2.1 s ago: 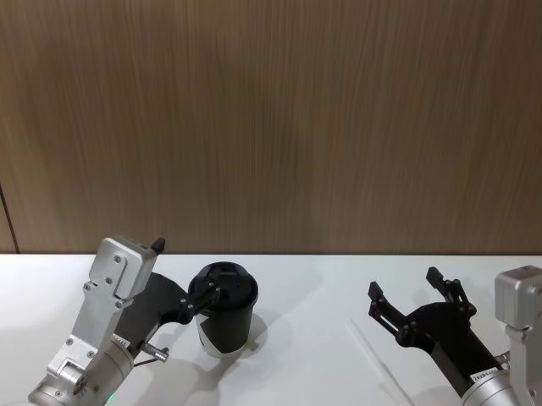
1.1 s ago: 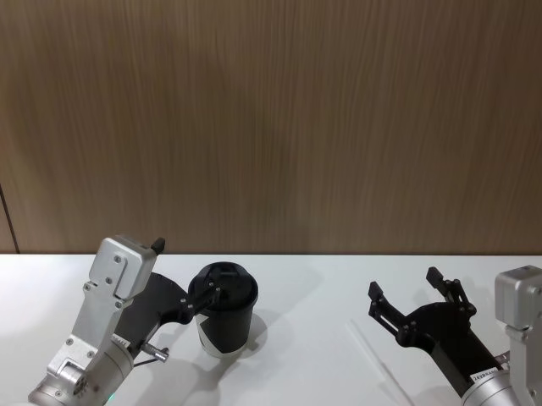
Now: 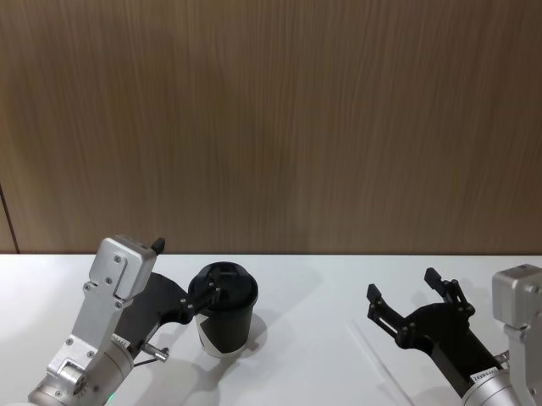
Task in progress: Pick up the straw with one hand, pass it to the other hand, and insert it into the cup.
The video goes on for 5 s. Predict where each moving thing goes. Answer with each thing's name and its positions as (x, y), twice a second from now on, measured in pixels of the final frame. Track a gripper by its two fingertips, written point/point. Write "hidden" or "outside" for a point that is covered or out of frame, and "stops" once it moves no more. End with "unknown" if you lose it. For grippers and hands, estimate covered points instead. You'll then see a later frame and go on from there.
robot's right gripper: (373, 287)/(430, 271) (365, 299)/(418, 273) (370, 311)/(419, 278) (385, 328)/(432, 299) (388, 344)/(437, 320) (379, 360)/(428, 335) (369, 363)/(417, 338) (364, 358)/(412, 335) (362, 360)/(409, 339) (363, 363)/(410, 342) (363, 368)/(409, 348)

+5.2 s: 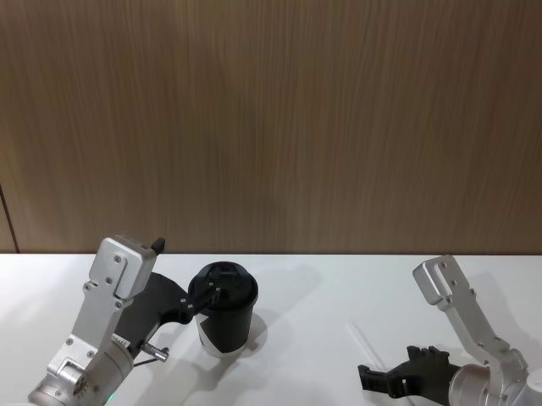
white straw: (384, 366) (384, 366) (384, 366) (385, 366) (388, 364) (390, 363) (394, 356) (402, 331) (410, 289) (415, 252) (417, 239)
robot's left gripper: (162, 240)/(216, 269) (162, 240)/(216, 269) (162, 240)/(216, 269) (162, 240)/(216, 269) (162, 240)/(216, 269) (162, 240)/(216, 269) (162, 240)/(216, 269) (162, 240)/(216, 269) (162, 240)/(216, 269) (166, 237)/(220, 267) (189, 222)/(241, 256)
robot's right gripper: (363, 369)/(410, 349) (363, 373)/(410, 353) (364, 373)/(404, 354) (375, 365)/(394, 356) (387, 361)/(389, 360) (390, 361)/(391, 361) (392, 346)/(394, 346) (397, 317)/(399, 317) (402, 267)/(404, 266) (409, 217)/(410, 216) (414, 199)/(415, 199)

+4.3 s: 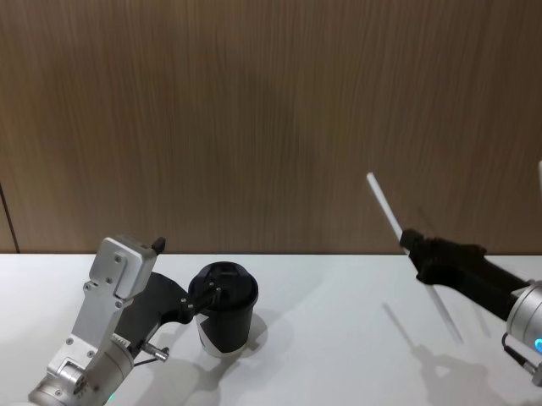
white straw: (415, 257) (416, 244) (417, 231) (404, 237) (386, 250) (376, 255) (374, 258) (376, 264) (377, 274) (372, 282) (368, 287)
robot's left gripper: (163, 239)/(216, 269) (179, 228)/(231, 261) (204, 214)/(255, 250) (224, 208)/(269, 242) (239, 205)/(277, 238) (255, 211)/(287, 243) (272, 215)/(302, 245) (285, 216)/(315, 246) (292, 215)/(320, 246) (296, 214)/(321, 244) (299, 212)/(321, 240)
robot's right gripper: (406, 235)/(407, 235) (413, 202)/(414, 202) (413, 200)/(414, 200) (397, 211)/(398, 211) (377, 223)/(378, 223) (368, 228)/(369, 227) (365, 231)/(367, 231) (368, 237)/(369, 236) (368, 247)/(370, 247) (363, 256)/(364, 256) (357, 260)/(359, 259)

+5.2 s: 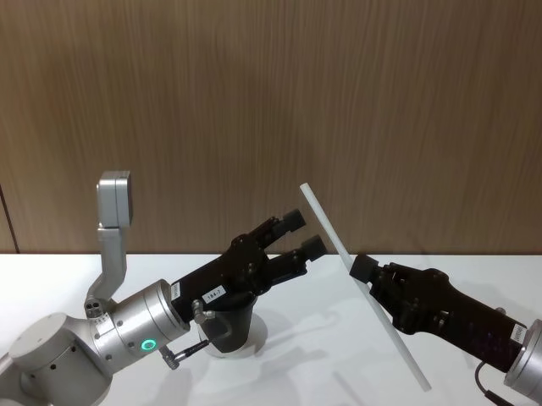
white straw: (366, 288) (364, 291) (360, 295) (356, 298) (358, 293) (354, 291) (345, 294) (340, 297) stops
robot's left gripper: (301, 212)/(322, 239) (305, 213)/(322, 238) (308, 213)/(322, 237) (310, 217)/(323, 240) (311, 219)/(324, 243) (311, 219)/(324, 243) (311, 219)/(324, 243) (314, 219)/(327, 242) (323, 223)/(330, 236) (325, 229)/(327, 233) (325, 231)/(326, 233)
robot's right gripper: (356, 261)/(357, 260) (355, 263)/(357, 262) (349, 270)/(350, 269) (343, 274)/(344, 273) (349, 267)/(350, 266) (345, 265)/(346, 264) (335, 270)/(336, 269) (330, 273)/(331, 272) stops

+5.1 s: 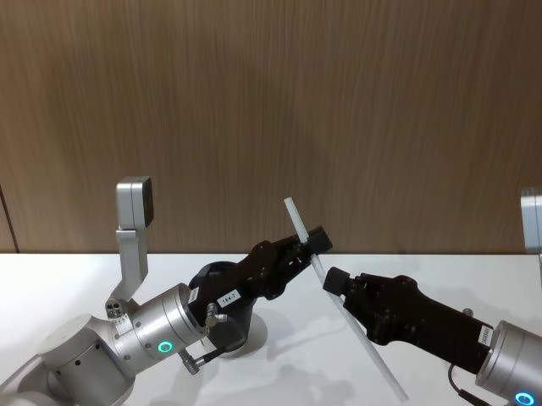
white straw: (344, 299) (337, 297) (332, 295) (325, 292) (311, 287) (296, 282) (272, 260) (249, 236) (246, 229) (243, 224) (234, 222)
robot's left gripper: (325, 231)/(326, 233) (324, 232)/(324, 233) (324, 232)/(325, 233) (319, 231)/(320, 232) (304, 229)/(305, 230) (294, 221)/(295, 223) (275, 204)/(276, 206) (254, 186)/(255, 187) (252, 180)/(253, 182) (252, 177)/(254, 179) (242, 175)/(244, 177)
robot's right gripper: (328, 275)/(329, 274) (319, 278)/(330, 267) (310, 285)/(336, 260) stops

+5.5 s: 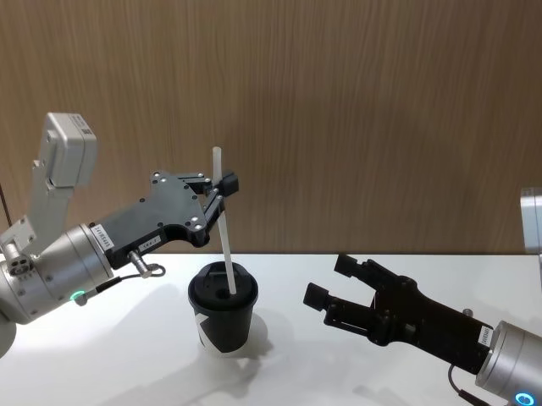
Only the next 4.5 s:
white straw: (224, 221) (210, 217) (186, 205) (174, 201) (170, 208) (172, 214) (168, 209) (177, 207) (190, 208) (204, 214)
robot's left gripper: (233, 174)/(235, 176) (219, 169)/(220, 170) (194, 153)/(196, 155) (180, 148)/(181, 149) (174, 154)/(176, 155) (177, 161)/(178, 163) (172, 158)/(174, 160) (178, 155)/(180, 157) (194, 157)/(195, 159) (208, 166)/(210, 167)

